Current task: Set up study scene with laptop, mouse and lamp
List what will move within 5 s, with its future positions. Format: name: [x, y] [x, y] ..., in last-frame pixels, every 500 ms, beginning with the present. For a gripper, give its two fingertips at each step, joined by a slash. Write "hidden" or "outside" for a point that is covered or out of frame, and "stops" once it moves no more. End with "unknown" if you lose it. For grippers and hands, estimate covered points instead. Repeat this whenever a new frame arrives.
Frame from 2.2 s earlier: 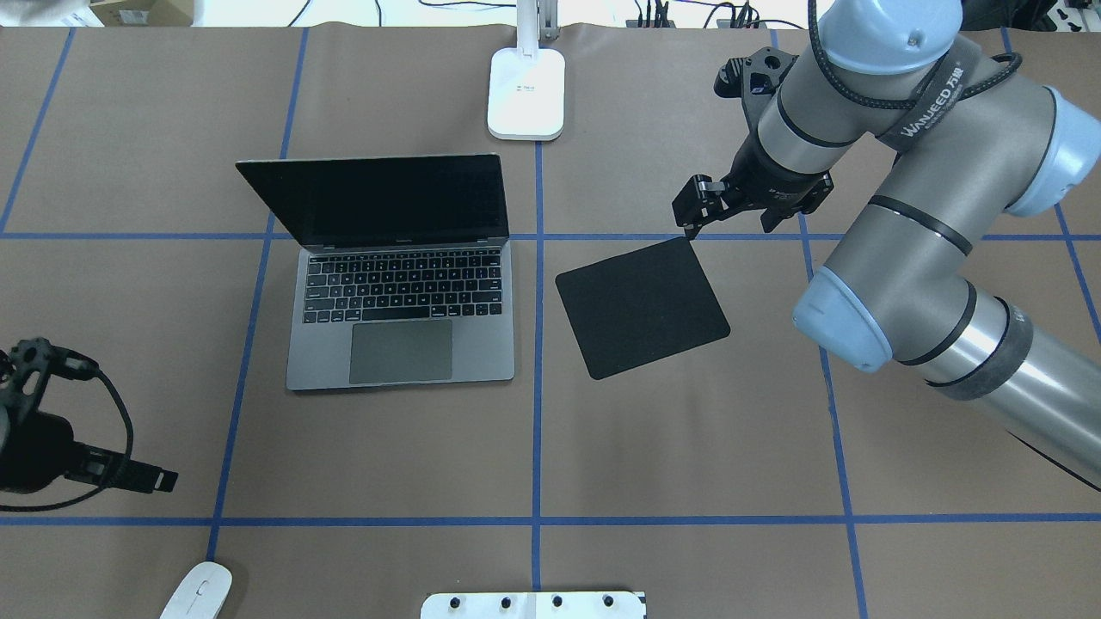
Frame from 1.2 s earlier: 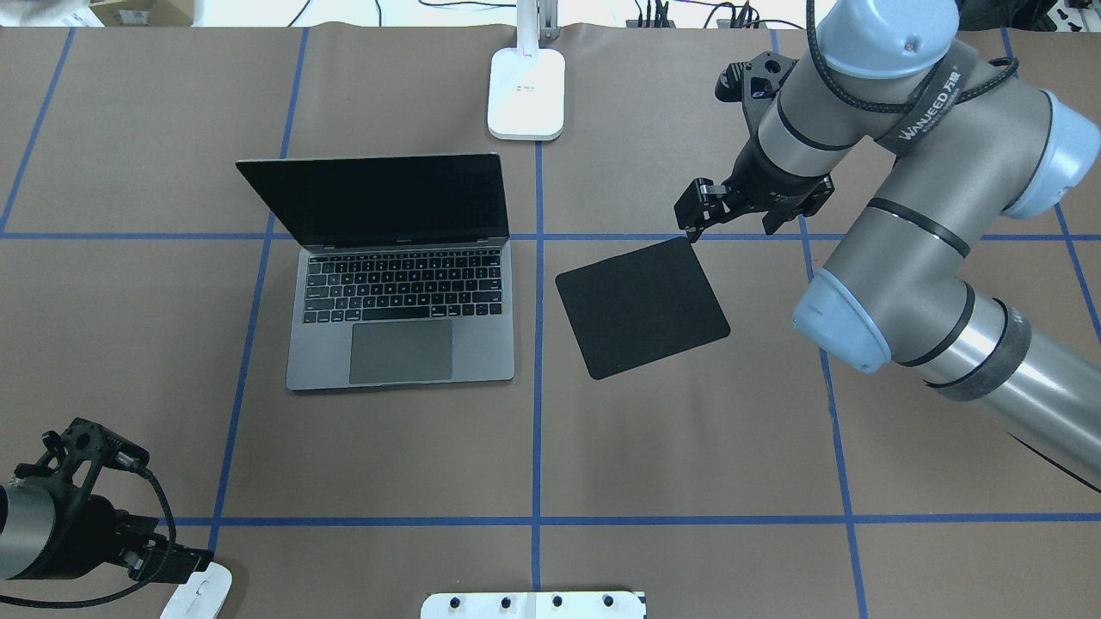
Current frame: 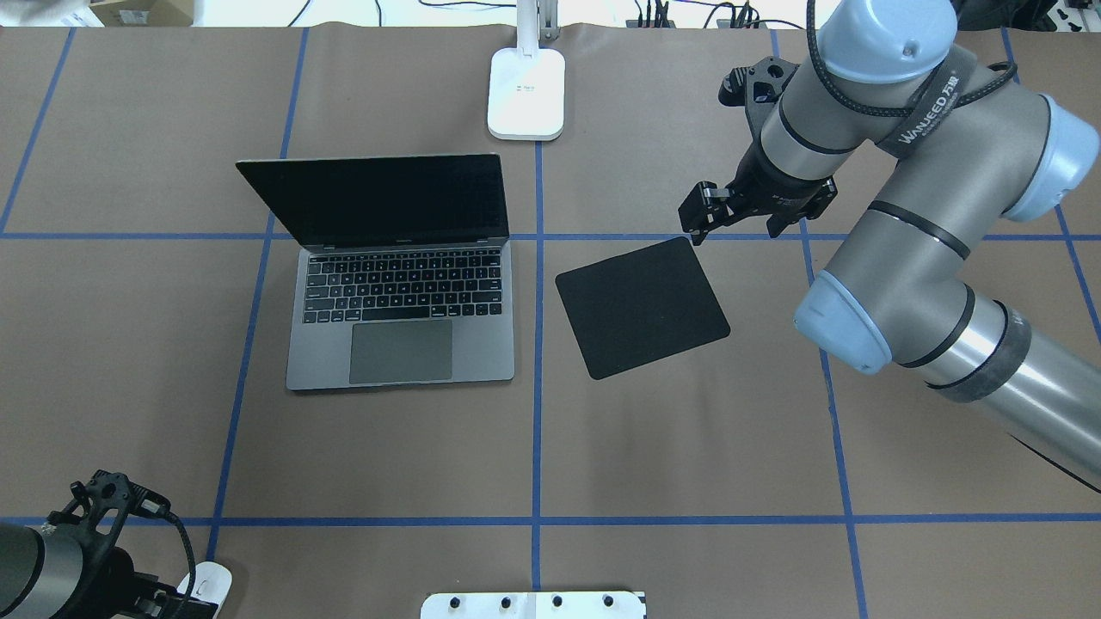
white computer mouse: [194, 600] [196, 600] [197, 600] [199, 601] [203, 604] [211, 605] [216, 605] stops
robot's left gripper: [155, 586]/[210, 613] [161, 594]/outside [166, 600]/outside [169, 610]/outside [174, 617]/outside [187, 617]/outside [193, 617]/outside stops

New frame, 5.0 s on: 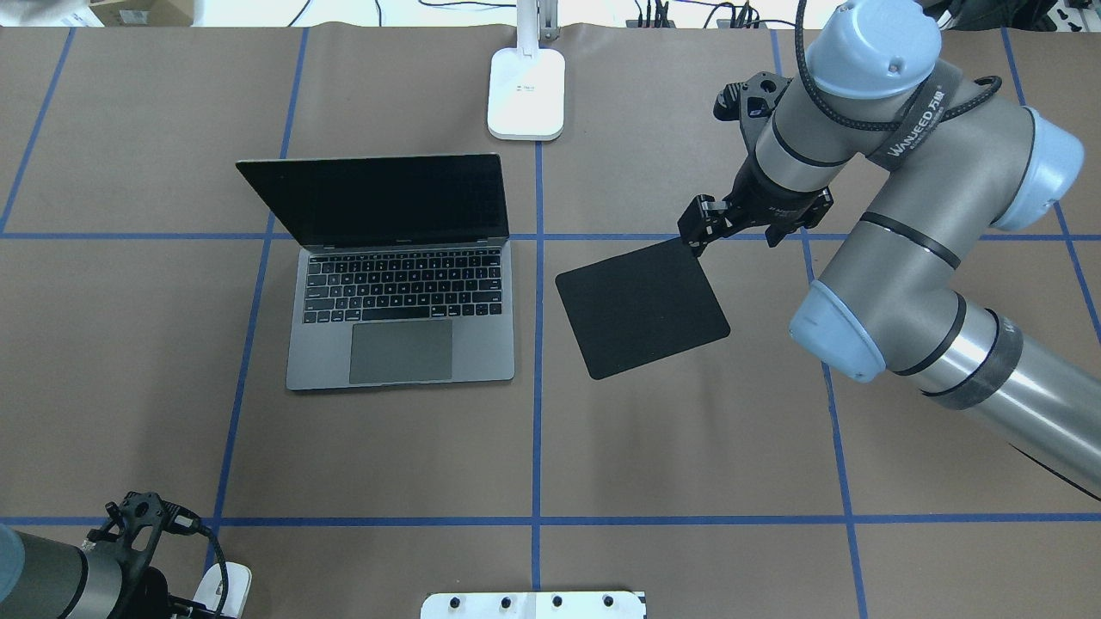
white computer mouse: [220, 602] [223, 607] [267, 564] [313, 517] [359, 468] [404, 415] [448, 362] [498, 329] [552, 307] [580, 289] [588, 284]
robot's left gripper: [197, 615]/outside outside [226, 595]/[262, 607] [282, 527]/[316, 535] [359, 473]/[396, 479] [394, 423]/[434, 425] [435, 367]/[476, 366] [479, 337]/[520, 334] [534, 315]/[577, 309] [564, 296]/[606, 289] [574, 288]/[615, 281]

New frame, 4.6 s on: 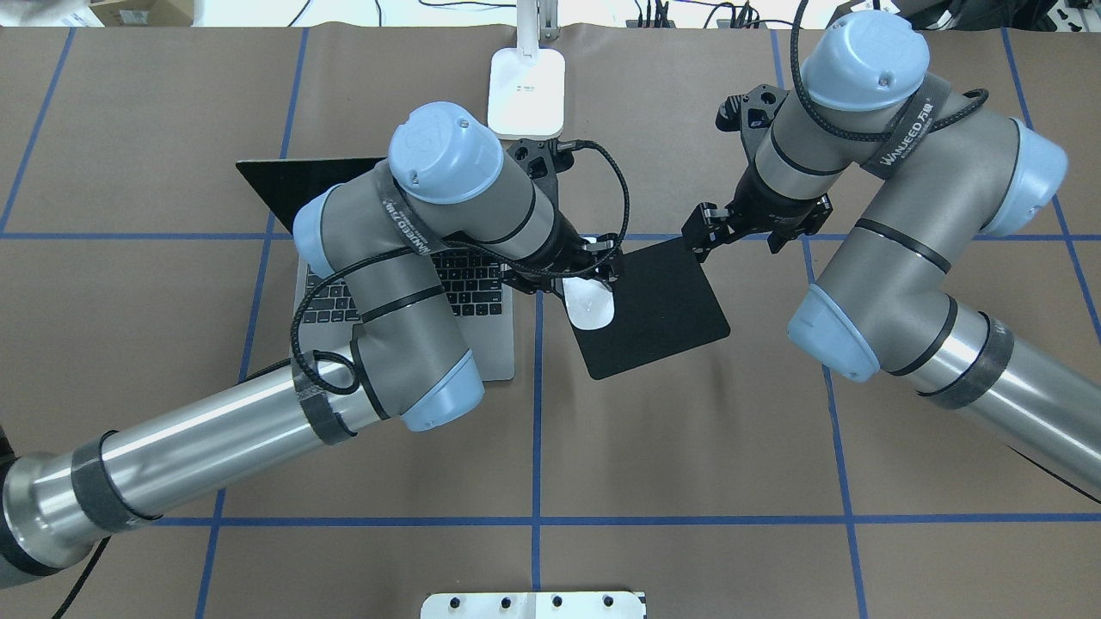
robot's left gripper: [567, 293]/[610, 286] [574, 288]/[615, 280] [575, 287]/[616, 279] [571, 289]/[611, 281] [569, 289]/[615, 281] [566, 287]/[624, 277] [541, 301]/[604, 291] [458, 283]/[524, 280] [275, 253]/[336, 267] [124, 238]/[183, 254] outside/[23, 194]
robot's right gripper: [700, 256]/[767, 247] [700, 256]/[767, 247] [700, 256]/[767, 247] [700, 256]/[767, 247] [700, 256]/[767, 247] [701, 255]/[768, 246] [701, 253]/[769, 243] [702, 246]/[770, 236] [717, 221]/[784, 213] [740, 198]/[808, 192] [923, 116]/[995, 115]

